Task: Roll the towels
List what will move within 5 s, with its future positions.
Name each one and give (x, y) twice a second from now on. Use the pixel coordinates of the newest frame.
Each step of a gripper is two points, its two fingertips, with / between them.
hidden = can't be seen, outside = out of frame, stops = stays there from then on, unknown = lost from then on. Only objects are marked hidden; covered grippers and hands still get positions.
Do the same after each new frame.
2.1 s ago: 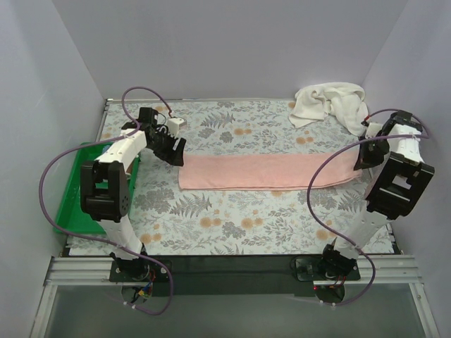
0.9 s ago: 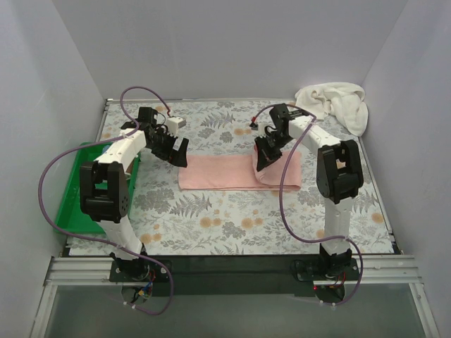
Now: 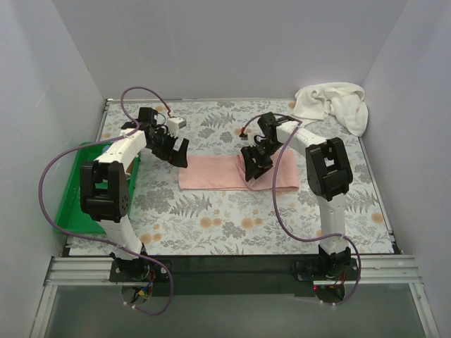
pink towel: (239, 172) (239, 172) (239, 172) (227, 168) (231, 168) (233, 170) (232, 170) (231, 170) (231, 170) (233, 175) (235, 184)
robot's left gripper: (176, 165)/(194, 158) (188, 169)/(198, 165) (197, 176)/(201, 175) (204, 139)/(213, 135) (201, 151)/(208, 149) (207, 150)/(211, 148) (203, 137)/(214, 133) (218, 178)/(227, 192) (226, 225)/(229, 237) (229, 230)/(229, 230) (229, 246)/(229, 246)
robot's right gripper: (246, 180)/(253, 178) (273, 156)/(277, 156) (287, 178)/(289, 178) (256, 213)/(258, 211) (265, 183)/(267, 183) (262, 204)/(263, 204) (251, 199)/(254, 197) (243, 192)/(245, 191) (244, 201)/(246, 200) (246, 206)/(247, 206) (242, 182)/(244, 180)

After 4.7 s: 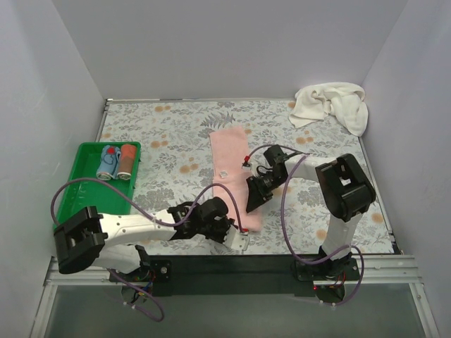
robot's left gripper: (229, 238)/(229, 238) (233, 235)/(233, 235) (228, 207)/(228, 207) (229, 197)/(229, 197) (228, 197)/(228, 197) (226, 197)/(226, 197) (223, 198)/(225, 199) (212, 184)/(220, 194) (228, 210)/(233, 226) (231, 220)/(231, 221) (231, 224)/(231, 225)
robot's right gripper: (247, 210)/(249, 209) (241, 185)/(243, 183) (242, 192)/(243, 191) (242, 192)/(243, 191) (242, 185)/(244, 183) (242, 181)/(243, 181) (240, 206)/(241, 206) (239, 205)/(241, 205) (239, 205)/(241, 205) (238, 204)/(241, 204) (271, 160)/(281, 151)

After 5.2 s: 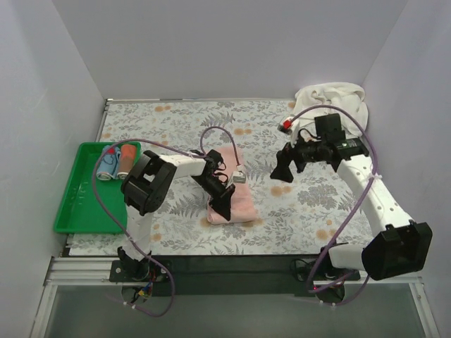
robot's left gripper: (231, 221)/(231, 221) (231, 217)/(231, 217) (229, 215)/(230, 214) (205, 188)/(210, 185) (208, 198)/(215, 211) (224, 217)/(227, 235) (227, 223)/(227, 225) (229, 226)/(230, 228) (231, 218)/(232, 218) (232, 211)/(234, 210) (232, 210)/(234, 209)
robot's right gripper: (270, 175)/(279, 159) (242, 210)/(243, 192) (239, 214)/(239, 211) (241, 219)/(241, 219) (240, 219)/(240, 219) (238, 220)/(238, 220) (238, 217)/(239, 217) (258, 164)/(265, 160) (268, 176)/(272, 167) (244, 204)/(247, 187) (238, 215)/(238, 207)

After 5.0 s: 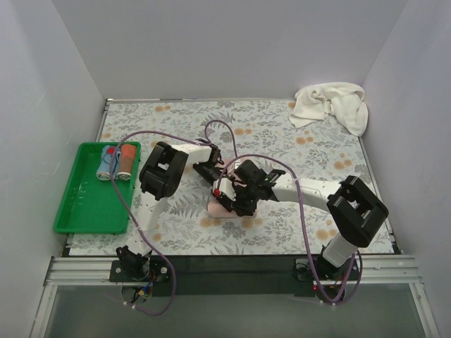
pink towel: (231, 192) (231, 193) (231, 194) (231, 197) (231, 197) (232, 196) (232, 194) (231, 194) (230, 194) (227, 196) (228, 200)
robot's left gripper: (232, 210)/(234, 208) (215, 196)/(224, 192) (199, 181)/(209, 191) (222, 213)/(227, 233) (226, 217)/(228, 222) (229, 219)/(230, 221) (230, 211)/(231, 212) (231, 206)/(232, 205) (230, 205)/(231, 204) (214, 194)/(222, 190) (179, 156)/(189, 157)
robot's right gripper: (238, 214)/(238, 208) (235, 209)/(235, 208) (234, 212)/(235, 211) (234, 216)/(234, 216) (235, 215)/(235, 216) (253, 160)/(259, 158) (271, 171)/(281, 156) (239, 207)/(241, 186) (233, 207)/(233, 200) (230, 207)/(229, 205) (230, 210)/(230, 209)

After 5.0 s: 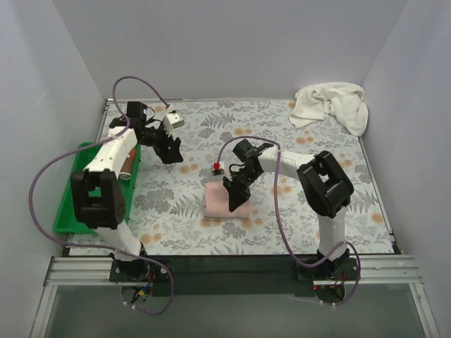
pink towel: (228, 200) (228, 205) (229, 208) (230, 208) (230, 208) (231, 205) (231, 203) (229, 202) (224, 200) (226, 209) (227, 215)
robot's left gripper: (179, 155)/(189, 157) (209, 202)/(215, 219) (223, 211)/(227, 227) (225, 215)/(226, 220) (225, 216)/(228, 220) (228, 209)/(230, 210) (227, 208)/(230, 207) (222, 206)/(228, 205) (186, 168)/(197, 171) (207, 203)/(215, 222) (221, 214)/(226, 233)
robot's right gripper: (230, 210)/(230, 209) (231, 213)/(231, 213) (231, 212)/(231, 212) (231, 211)/(232, 211) (253, 166)/(259, 165) (262, 177)/(268, 165) (235, 211)/(236, 188) (233, 207)/(233, 205) (229, 206)/(229, 204) (231, 215)/(231, 214) (232, 219)/(232, 219)

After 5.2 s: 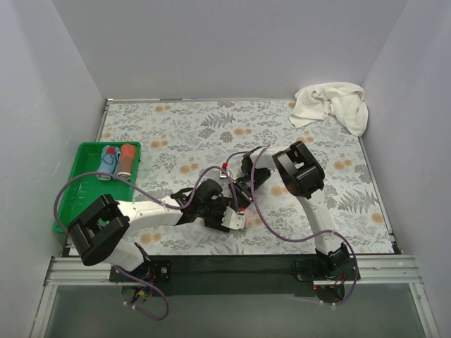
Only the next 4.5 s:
pink towel: (227, 215) (225, 218) (174, 164) (123, 139) (95, 154) (96, 160) (97, 165) stops
robot's left gripper: (225, 216)/(228, 227) (224, 223)/(226, 228) (199, 184)/(204, 186) (101, 134)/(107, 132) (92, 159)/(98, 158) (93, 159)/(99, 158) (99, 167)/(104, 165) (101, 169)/(106, 167) (99, 168)/(110, 162) (92, 158)/(109, 149)
robot's right gripper: (232, 219)/(232, 220) (240, 202)/(242, 203) (269, 171)/(274, 167) (270, 176)/(274, 173) stops

